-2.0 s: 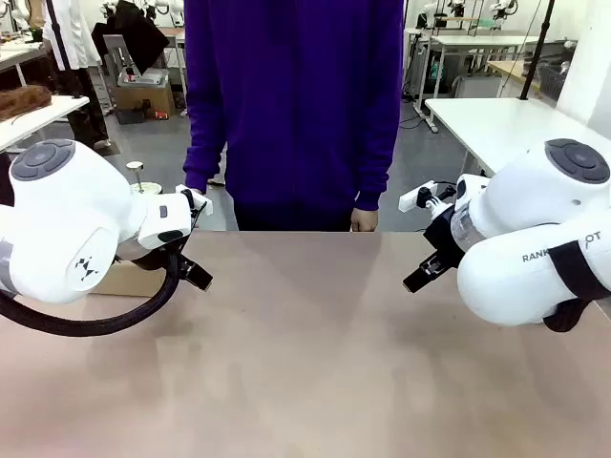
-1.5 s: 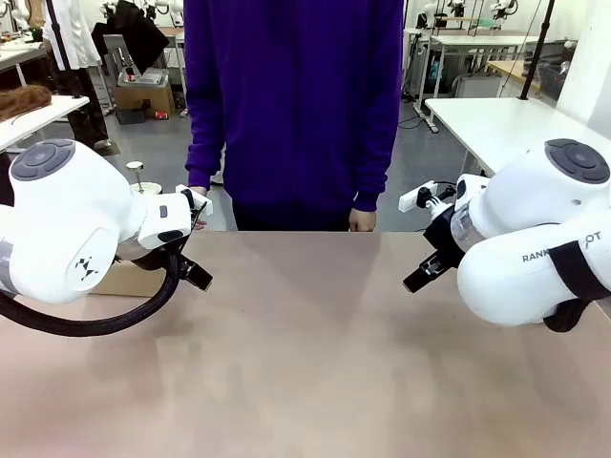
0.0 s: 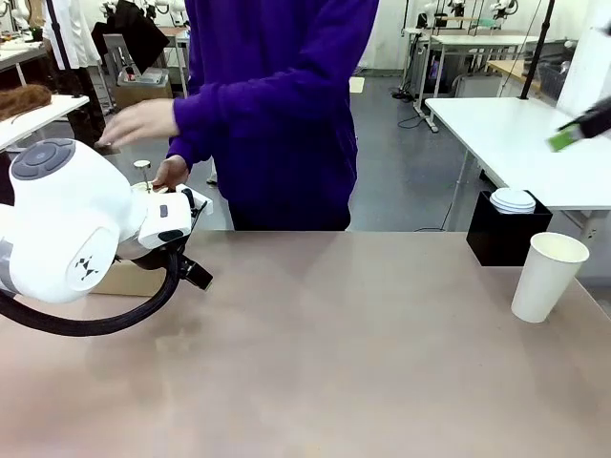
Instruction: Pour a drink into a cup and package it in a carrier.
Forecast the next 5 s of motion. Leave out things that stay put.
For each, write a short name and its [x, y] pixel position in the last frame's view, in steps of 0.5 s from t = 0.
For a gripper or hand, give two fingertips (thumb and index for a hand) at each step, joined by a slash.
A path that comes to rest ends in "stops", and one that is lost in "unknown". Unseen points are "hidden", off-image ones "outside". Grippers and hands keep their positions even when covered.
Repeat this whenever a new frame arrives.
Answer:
tall white paper cup: [547, 278] [547, 278] [547, 278] [547, 278] [547, 278] [547, 278] [547, 278] [544, 277] [542, 276] [541, 274] [533, 254]
glass French press: [158, 222] [158, 222] [158, 222] [158, 222] [158, 222] [158, 222] [158, 222] [158, 222] [159, 221] [176, 177] [184, 125]
hand on the left: [153, 183]/[159, 193] [153, 183]/[160, 193] [153, 184]/[160, 193] [154, 185]/[160, 193] [154, 186]/[161, 194] [155, 187]/[162, 195] [156, 187]/[162, 196] [156, 187]/[162, 196] [165, 186]/[170, 196] [186, 150]/[191, 161] [196, 95]/[201, 105]
hand on the right: [111, 146]/[97, 142] [124, 176]/[103, 169] [126, 180]/[106, 173] [128, 184]/[109, 176] [130, 187]/[112, 180] [132, 191]/[114, 184] [133, 193]/[115, 187] [133, 193]/[116, 187] [137, 192]/[116, 183] [159, 148]/[140, 140] [177, 85]/[153, 78]
robot's right gripper: [563, 138]/[553, 146] outside outside outside [590, 258]/[602, 282] [580, 264]/[589, 288] [568, 260]/[568, 282] [548, 262]/[549, 284] [532, 261]/[532, 282] [527, 261]/[527, 278] [528, 251]/[526, 268]

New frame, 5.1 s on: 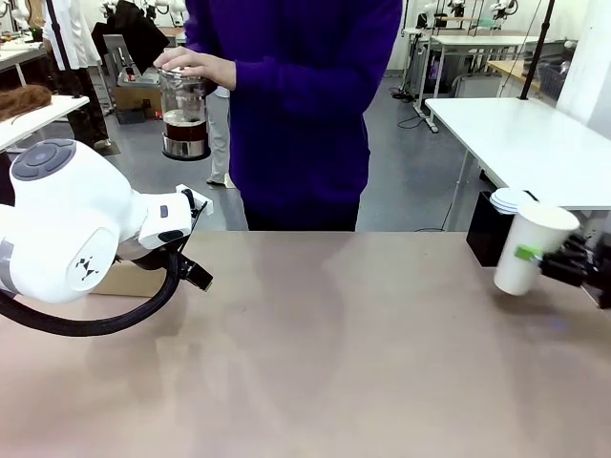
tall white paper cup: [531, 249] [442, 207] [394, 211] [386, 219] stops
glass French press: [184, 114] [180, 125] [198, 131] [271, 120] [337, 148] [355, 162] [356, 165] [358, 165] [360, 164] [356, 166] [348, 170]
hand on the left: [198, 84]/[202, 94] [191, 92]/[197, 101] [198, 96]/[201, 108] [256, 96]/[254, 113] [324, 116]/[316, 131] [358, 128]/[346, 139] [371, 131]/[359, 143] [378, 131]/[365, 142] [382, 132]/[371, 143] [371, 135]/[362, 147] [348, 140]/[342, 153]
hand on the right: [180, 73]/[155, 65] [178, 81]/[149, 73] [200, 86]/[170, 79] [289, 73]/[263, 65] [330, 95]/[349, 103] [357, 120]/[384, 130] [366, 127]/[393, 144] [372, 130]/[398, 150] [377, 132]/[402, 152] [369, 132]/[390, 148] [350, 131]/[367, 141]
robot's right gripper: [523, 239]/[520, 255] [437, 194]/[426, 204] [392, 199]/[377, 208] [384, 209]/[369, 219] stops

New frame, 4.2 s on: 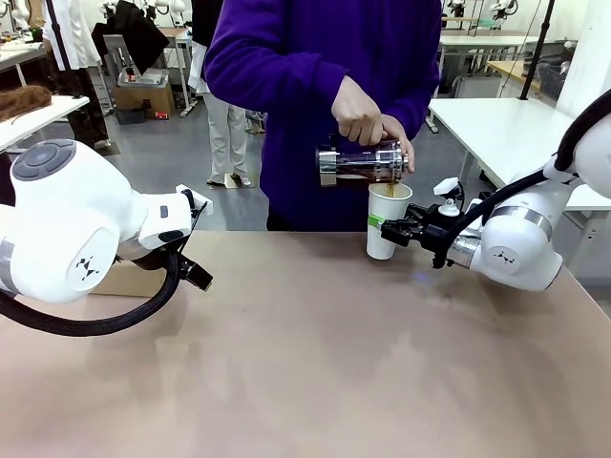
glass French press: [362, 163] [353, 168] [344, 172] [335, 177] [232, 204] [165, 222] [160, 223] stops
white plastic lid: hidden hidden hidden hidden hidden hidden hidden hidden hidden [494, 161] [393, 186]
hand on the left: [385, 133]/[374, 143] [362, 137]/[354, 149] [338, 142]/[334, 156] [315, 146]/[314, 162] [233, 173]/[231, 187] [181, 190]/[179, 201] [204, 206]/[200, 216] [247, 230]/[238, 240] [288, 216]/[283, 227] [330, 203]/[330, 221] [369, 199]/[368, 237]
hand on the right: [380, 133]/[405, 153] [361, 131]/[381, 145] [342, 130]/[357, 138] [324, 129]/[333, 131] [231, 162]/[223, 159] [170, 186]/[151, 179] [272, 184]/[265, 182] [451, 176]/[466, 180] [478, 164]/[502, 169] [478, 158]/[502, 166] [387, 170]/[387, 190]

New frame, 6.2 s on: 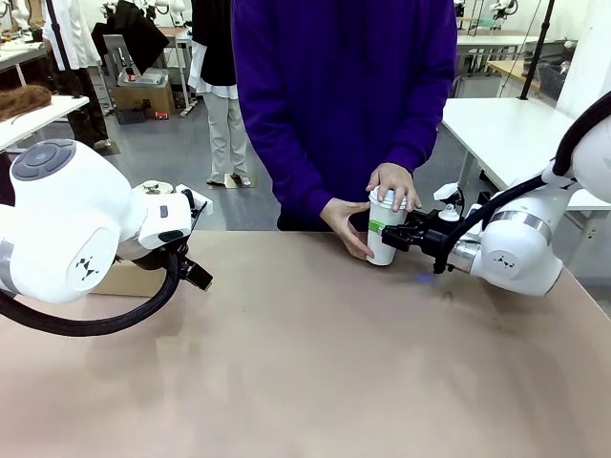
tall white paper cup: [386, 226] [386, 222] [386, 222] [386, 222] [381, 199] [375, 166] [380, 157] [384, 148] [387, 143] stops
glass French press: [160, 223] [160, 223] [160, 223] [160, 223] [185, 220] [217, 215] hidden hidden hidden hidden hidden
white plastic lid: [390, 197] [390, 192] [390, 192] [390, 192] [386, 165] [380, 126] [384, 114] [387, 101] [390, 93] stops
hand on the left: [370, 204]/[368, 239] [341, 199]/[347, 230] [231, 226]/[225, 233] [179, 194]/[182, 204] [175, 179]/[181, 190] [198, 177]/[203, 187] outside outside outside outside outside
hand on the right: [368, 189]/[380, 199] [390, 173]/[434, 189] outside outside outside [374, 219]/[372, 222] outside outside outside outside outside
robot's left gripper: [207, 286]/[176, 265] [207, 286]/[176, 265] [207, 286]/[176, 265] [207, 286]/[176, 265] [207, 286]/[176, 265] [207, 286]/[176, 265] [208, 286]/[176, 265] [208, 286]/[176, 265] [208, 286]/[176, 265] [206, 277]/[174, 256] [183, 215]/[141, 200]
robot's right gripper: [384, 214]/[370, 223] [384, 210]/[369, 220] [384, 210]/[369, 220] [384, 210]/[369, 220] [381, 190]/[365, 201] [373, 146]/[355, 155] [380, 122]/[363, 131] [381, 130]/[364, 138] stops

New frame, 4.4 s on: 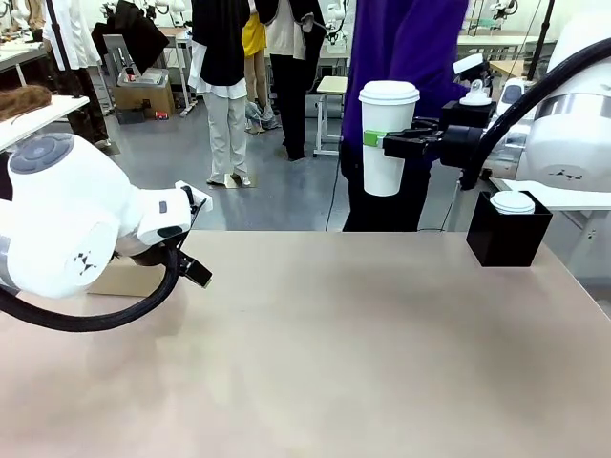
cardboard cup carrier: [125, 260] [125, 260] [125, 260] [125, 260] [125, 260] [124, 260] [123, 259] [122, 259] [138, 247] [172, 254] [234, 290]
short white lidded cup: hidden [92, 245] [92, 245] [92, 245] [92, 245] [90, 245] [89, 245] [88, 245] [103, 232] [137, 238] [202, 276]
robot's left gripper: [207, 283]/[175, 262] [191, 231]/[152, 213] [147, 175]/[97, 168] [140, 179]/[91, 175] [128, 191]/[79, 192] [115, 201]/[104, 201] [105, 202]/[102, 202] [105, 203]/[104, 203] [109, 196]/[108, 196] [164, 180]/[163, 180] [251, 226]/[250, 226]

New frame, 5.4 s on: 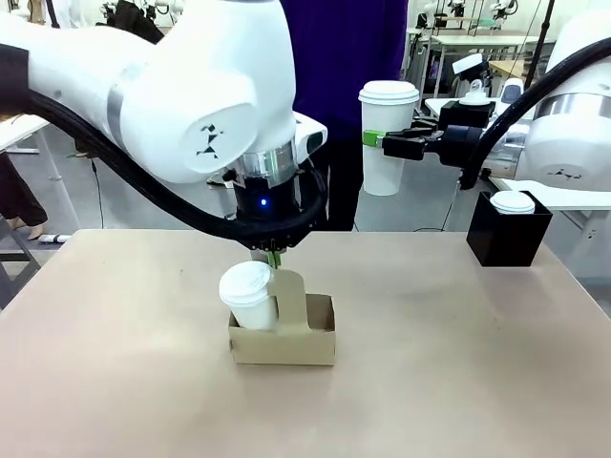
tall white paper cup: [387, 141] [387, 141] [384, 144] [377, 156] [366, 176] [354, 192] [342, 209] [332, 227] [325, 250] [321, 269] [320, 279]
white plastic lid: [390, 92] [390, 92] [387, 94] [379, 106] [366, 128] [356, 145] [345, 162] [337, 182] [331, 205] [326, 225] [323, 236]
robot's left gripper: [279, 259]/[278, 259] [284, 265]/[283, 265] [297, 263]/[272, 264] [299, 254]/[270, 254] [252, 200]/[202, 199] [170, 209]/[146, 203] [169, 213]/[148, 207] [130, 234]/[126, 226] [124, 245]/[125, 231] [122, 261]/[129, 241] [122, 262]/[129, 241]
robot's right gripper: [381, 127]/[364, 136] [381, 127]/[364, 136] [381, 127]/[364, 136] [368, 143]/[357, 149] [350, 166]/[351, 175] [329, 193]/[338, 209] [329, 194]/[338, 210] [307, 212]/[324, 232] [303, 234]/[322, 253] [298, 252]/[316, 271] [297, 274]/[318, 293]

